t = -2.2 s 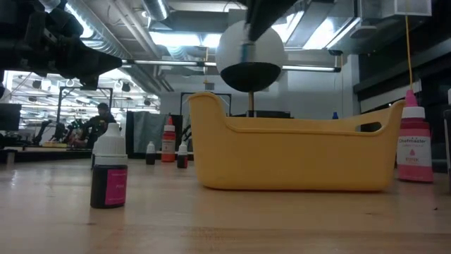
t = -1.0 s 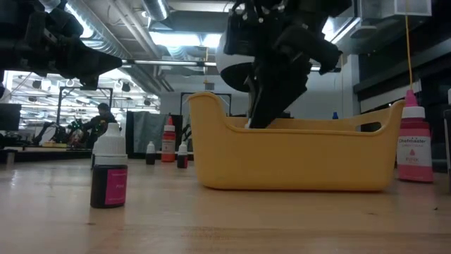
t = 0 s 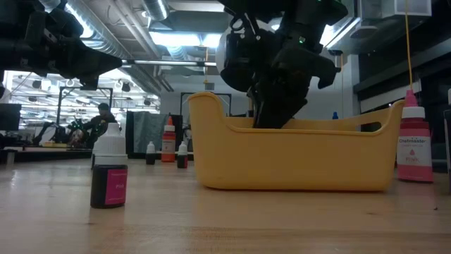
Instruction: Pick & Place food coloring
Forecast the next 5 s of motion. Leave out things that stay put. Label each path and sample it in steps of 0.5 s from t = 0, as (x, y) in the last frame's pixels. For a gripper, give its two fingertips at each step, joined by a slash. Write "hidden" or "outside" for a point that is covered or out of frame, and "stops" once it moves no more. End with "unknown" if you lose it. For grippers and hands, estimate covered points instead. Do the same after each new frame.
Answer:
robot's right gripper: (253, 144)/(251, 143) (254, 144)/(251, 143) (253, 141)/(250, 141) (235, 77)/(229, 83) outside/(179, 5) (114, 34)/(106, 52) (125, 64)/(115, 76) (123, 70)/(116, 79) (120, 120)/(114, 121) (114, 132)/(107, 133) (103, 128)/(97, 129)

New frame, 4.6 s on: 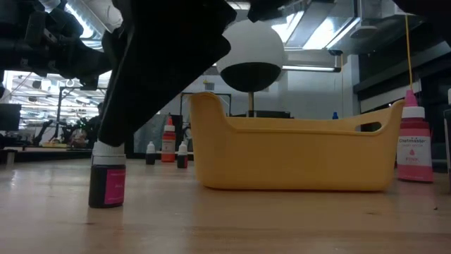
small pink-label food coloring bottle: (108, 168) (108, 168) (108, 168) (108, 168) (106, 147) (127, 83) (199, 25) (268, 54) (295, 83) hidden hidden
robot's right gripper: (108, 130)/(102, 131) (103, 128)/(98, 129) (97, 149)/(93, 148) (96, 146)/(94, 146) (91, 135)/(90, 136) (97, 45)/(96, 49) (214, 15)/(210, 19) (262, 50)/(256, 53) (285, 58)/(281, 60) (305, 124)/(302, 125) (296, 134)/(294, 135)

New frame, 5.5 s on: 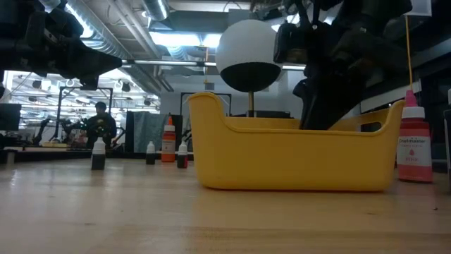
robot's right gripper: (300, 143)/(297, 143) (303, 152)/(300, 151) (304, 153)/(299, 152) (303, 140)/(298, 140) (262, 57)/(258, 64) (214, 41)/(213, 47) (186, 95)/(186, 97) (183, 133)/(186, 132) (180, 146)/(183, 145) (181, 151)/(183, 150) (179, 150)/(179, 150)

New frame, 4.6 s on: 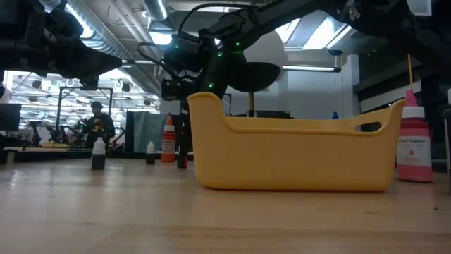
small dark red-label food coloring bottle: (183, 156) (192, 155) (189, 101) (214, 48) (267, 57) (274, 76) (266, 116) (270, 143) hidden hidden hidden
robot's right gripper: (180, 151)/(182, 150) (181, 151)/(181, 151) (175, 80)/(173, 82) (226, 25)/(221, 30) (291, 94)/(282, 96) (269, 65)/(265, 69) (262, 109)/(260, 111) (266, 141)/(263, 141) (264, 145)/(262, 145) (266, 153)/(264, 153) (263, 156)/(260, 155)

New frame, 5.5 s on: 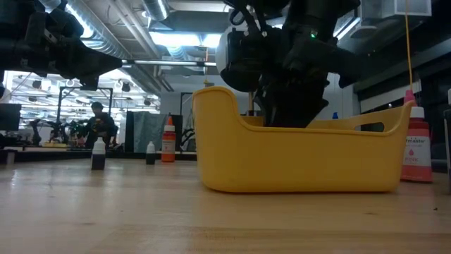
robot's right gripper: (266, 154)/(262, 153) (251, 94)/(247, 96) (224, 60)/(219, 64) (268, 46)/(264, 48) (288, 61)/(280, 63) (256, 104)/(250, 104) (243, 132)/(237, 133) (249, 151)/(243, 151) (247, 154)/(243, 154) (242, 134)/(241, 133) (259, 62)/(256, 65)

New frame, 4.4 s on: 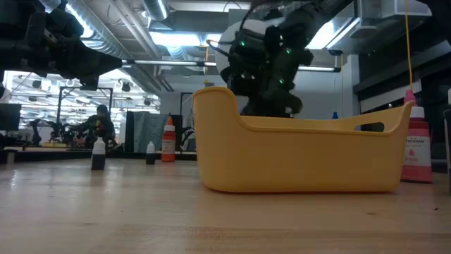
small red-label food coloring bottle: hidden (253, 84) (278, 53) (299, 116) (284, 138) hidden hidden hidden hidden hidden hidden
robot's right gripper: (245, 146)/(244, 147) (251, 76)/(249, 78) (275, 46)/(270, 50) (294, 113)/(290, 113) (280, 129)/(277, 129) (279, 144)/(277, 143) (283, 149)/(280, 148) (285, 155)/(281, 154) (284, 155)/(280, 154) (283, 142)/(276, 141) (262, 18)/(256, 26)

